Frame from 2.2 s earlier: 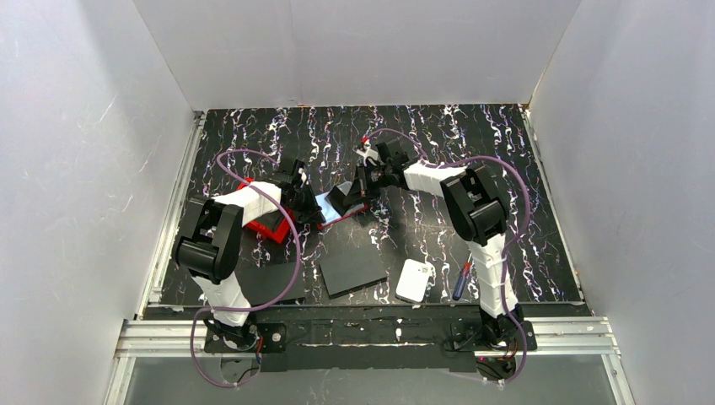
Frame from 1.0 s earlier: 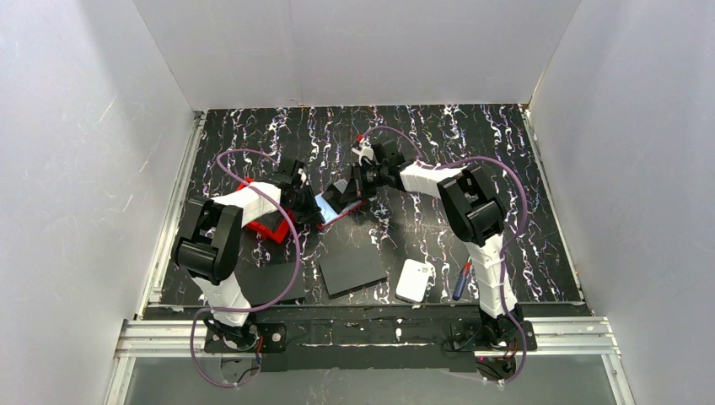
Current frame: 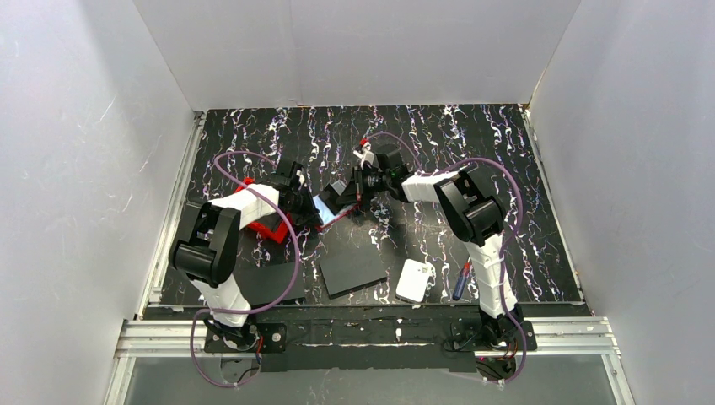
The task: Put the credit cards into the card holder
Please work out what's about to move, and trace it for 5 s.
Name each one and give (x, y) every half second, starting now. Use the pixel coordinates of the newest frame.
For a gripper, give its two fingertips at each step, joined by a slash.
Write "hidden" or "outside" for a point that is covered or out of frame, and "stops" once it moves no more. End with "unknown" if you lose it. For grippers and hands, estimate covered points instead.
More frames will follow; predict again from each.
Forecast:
right gripper: (342, 195)/(346, 201) (340, 198)/(344, 204) (343, 198)/(349, 205) (344, 195)/(351, 201) (340, 192)/(348, 197) (333, 199)/(342, 202) (334, 203)/(345, 207) (351, 198)/(365, 204) (357, 183)/(366, 189) (358, 179)/(365, 185) (349, 177)/(356, 183)

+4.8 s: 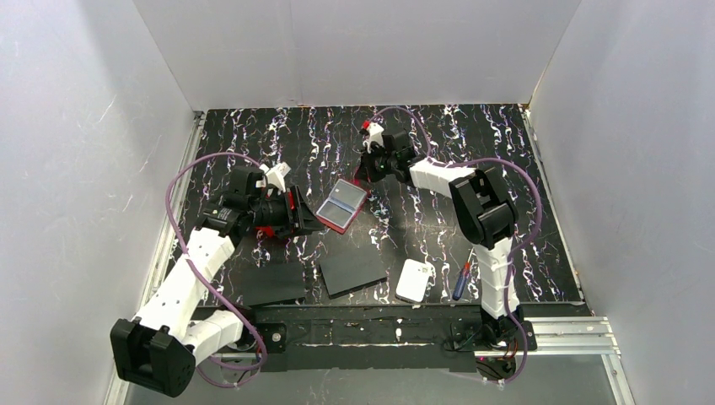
left gripper: (325, 227)/(313, 232) (323, 227)/(312, 233) (308, 224)/(297, 233) (308, 226)/(298, 234) (309, 226)/(298, 234) (306, 228)/(296, 236) (309, 227)/(298, 235) (336, 208)/(328, 214) (337, 214)/(331, 218) stops
right gripper: (356, 177)/(363, 181) (337, 178)/(345, 186) (323, 224)/(336, 232) (327, 222)/(341, 228) (320, 227)/(335, 238) (316, 228)/(330, 241) (320, 228)/(336, 241) (361, 199)/(374, 202) (354, 211)/(366, 219) (347, 213)/(362, 220) (346, 214)/(363, 220)

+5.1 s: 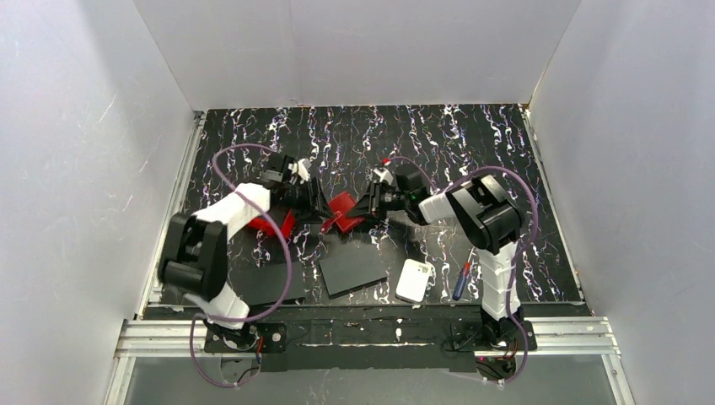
red card holder: (345, 211) (348, 174) (346, 175) (340, 186) (335, 198) (323, 203) (338, 197) (367, 179) (362, 171) (364, 212) (364, 224)
left gripper: (335, 215)/(328, 220) (330, 179)/(316, 197) (326, 168)/(309, 189) (334, 169)/(320, 188) (327, 185)/(318, 196) (317, 192)/(310, 201) (317, 182)/(305, 198) (331, 164)/(315, 187) (355, 167)/(342, 181) (364, 207)/(354, 216) (364, 220)/(354, 227)
right gripper: (346, 214)/(363, 220) (353, 179)/(363, 184) (351, 179)/(362, 185) (345, 183)/(359, 192) (342, 188)/(360, 198) (327, 238)/(342, 249) (337, 209)/(345, 216) (373, 186)/(380, 195) (368, 179)/(374, 190) (375, 196)/(389, 203) (380, 214)/(392, 217)

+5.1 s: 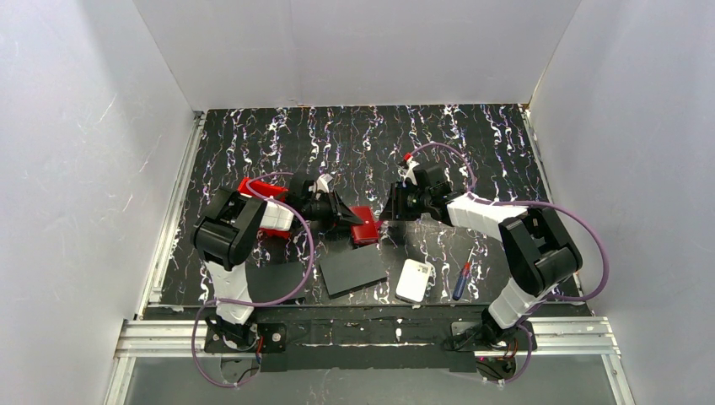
red card holder: (364, 225) (364, 225) (364, 225) (364, 225) (364, 225) (361, 225) (360, 225) (361, 225) (343, 193) (318, 172) (290, 170)
left gripper: (364, 220)/(354, 227) (364, 220)/(354, 227) (364, 220)/(354, 227) (363, 220)/(354, 227) (362, 220)/(353, 227) (359, 220)/(350, 227) (357, 222)/(349, 228) (355, 219)/(349, 228) (341, 188)/(334, 198) (318, 165)/(312, 178) (290, 148)/(281, 167)
right gripper: (381, 217)/(392, 219) (382, 219)/(390, 220) (381, 220)/(387, 222) (373, 218)/(379, 222) (370, 218)/(377, 222) (366, 218)/(373, 220) (364, 218)/(372, 220) (356, 218)/(366, 219) (386, 205)/(398, 208) (406, 198)/(420, 201) (407, 191)/(423, 195)

